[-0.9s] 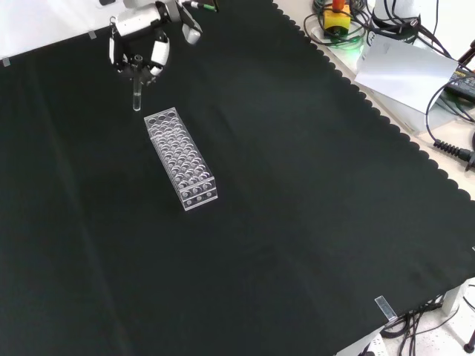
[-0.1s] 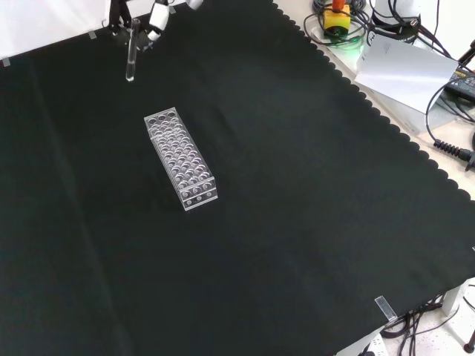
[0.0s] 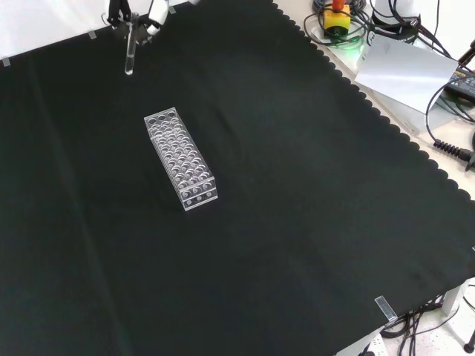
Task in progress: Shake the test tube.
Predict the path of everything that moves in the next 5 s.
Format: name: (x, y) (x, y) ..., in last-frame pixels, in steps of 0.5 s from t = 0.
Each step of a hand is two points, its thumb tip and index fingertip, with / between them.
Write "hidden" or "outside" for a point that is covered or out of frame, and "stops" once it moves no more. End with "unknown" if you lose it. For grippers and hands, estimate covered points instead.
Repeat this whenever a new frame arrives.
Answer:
clear glass test tube: (131, 44) (130, 12) hidden hidden hidden (146, 47) (144, 41) (138, 16) hidden (134, 9) (134, 27)
white and black robot hand: (141, 37)/(123, 30) outside outside outside outside (156, 39)/(138, 32) (154, 34)/(137, 27) outside outside outside (142, 26)/(125, 19)

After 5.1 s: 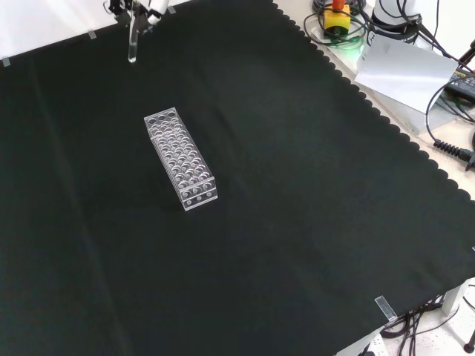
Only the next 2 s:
clear glass test tube: (134, 32) (133, 50) (133, 30) (133, 8) (137, 2)
white and black robot hand: (142, 26)/(125, 19) (143, 42)/(125, 36) (142, 29)/(125, 22) outside outside

